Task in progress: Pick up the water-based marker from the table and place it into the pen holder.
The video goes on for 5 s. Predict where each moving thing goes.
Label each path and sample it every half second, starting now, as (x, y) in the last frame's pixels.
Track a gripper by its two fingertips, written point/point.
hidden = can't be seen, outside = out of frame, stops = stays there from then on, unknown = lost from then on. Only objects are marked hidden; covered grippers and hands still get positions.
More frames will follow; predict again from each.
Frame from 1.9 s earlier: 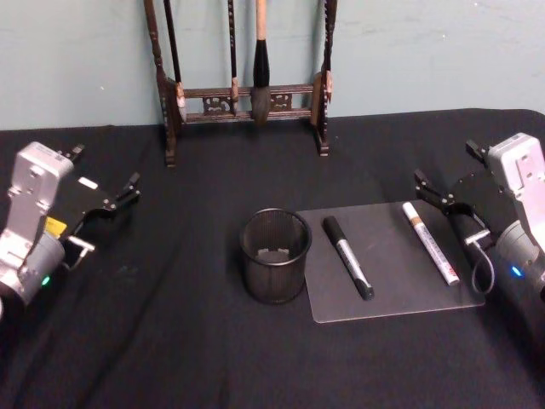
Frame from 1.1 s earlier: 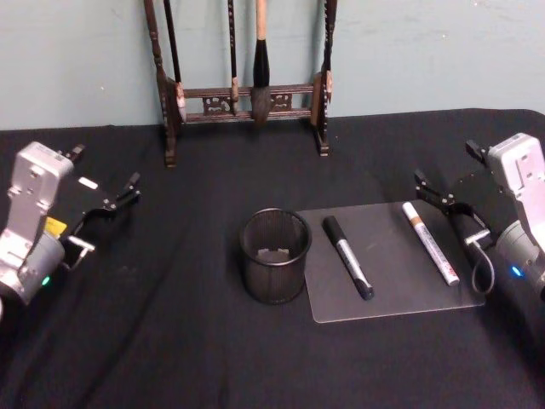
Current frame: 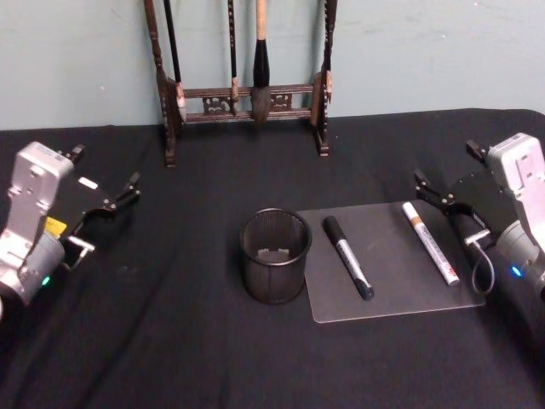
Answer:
robot's right gripper: (421, 176)/(469, 149) (421, 176)/(469, 149) (421, 176)/(469, 149) (421, 176)/(469, 149) (418, 187)/(464, 160) (415, 201)/(460, 176) (409, 217)/(453, 194) (410, 226)/(454, 204) (403, 233)/(446, 212) (401, 238)/(442, 218) (400, 239)/(442, 219)

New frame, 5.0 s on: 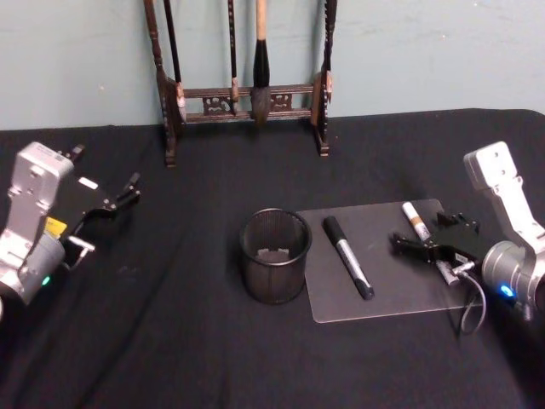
white paint marker: (431, 244) (431, 244) (431, 244) (431, 244) (431, 244) (431, 244) (429, 243) (426, 236) (417, 193) (394, 159) (351, 157)
robot's right gripper: (400, 239)/(442, 219) (398, 235)/(439, 216) (398, 235)/(439, 216) (397, 238)/(438, 219) (398, 239)/(438, 221) (401, 237)/(433, 223) (412, 233)/(424, 227) (412, 227)/(420, 224) (402, 182)/(410, 177) (381, 141)/(390, 135) (338, 143)/(346, 137)

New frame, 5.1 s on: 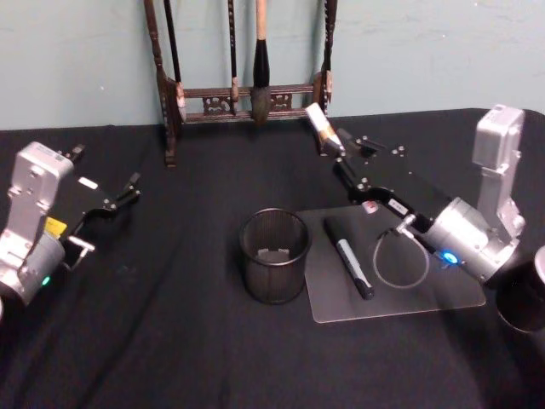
white paint marker: (341, 158) (307, 170) (272, 181) (262, 193) (259, 197) (258, 215) (259, 239) stops
robot's right gripper: (328, 145)/(335, 139) (290, 156)/(297, 150) (261, 169)/(268, 162) (248, 182)/(255, 175) (246, 186)/(253, 179) (246, 186)/(254, 177) (236, 193)/(261, 168) (233, 199)/(266, 164) (265, 183)/(301, 150) (312, 186)/(352, 159) (317, 215)/(356, 189)

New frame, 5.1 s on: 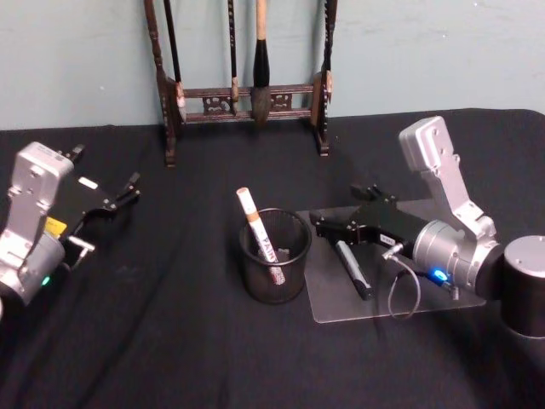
black marker: (348, 257) (348, 257) (348, 257) (348, 257) (348, 257) (348, 257) (348, 257) (348, 258) (348, 258) (347, 257) (344, 245)
robot's right gripper: (316, 218)/(355, 192) (315, 231)/(354, 207) (311, 241)/(349, 217) (311, 242)/(348, 218) (314, 244)/(351, 221) (313, 247)/(351, 223) (314, 248)/(351, 224) (314, 249)/(351, 225) (318, 246)/(346, 227) (327, 240)/(338, 233) (324, 233)/(334, 227)

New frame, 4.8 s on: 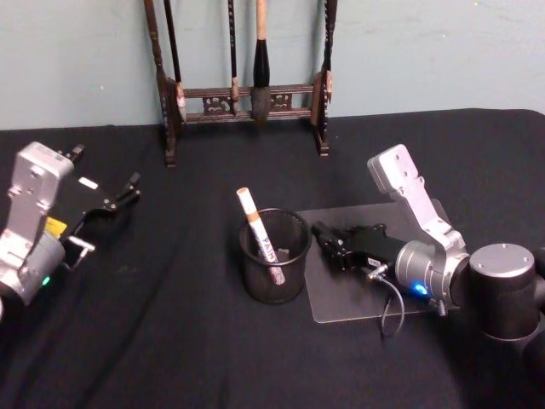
black marker: (347, 256) (341, 223) (328, 182) (286, 184) (259, 188) (256, 191) (255, 192) (269, 231) (272, 239) stops
robot's right gripper: (328, 240)/(337, 234) (322, 202)/(332, 195) (306, 152)/(316, 145) (254, 156)/(263, 148) (238, 167)/(247, 160) (236, 169)/(245, 162) (236, 170)/(245, 163) (228, 174)/(250, 157) (222, 180)/(257, 153) (277, 153)/(316, 127) (358, 162)/(404, 138)

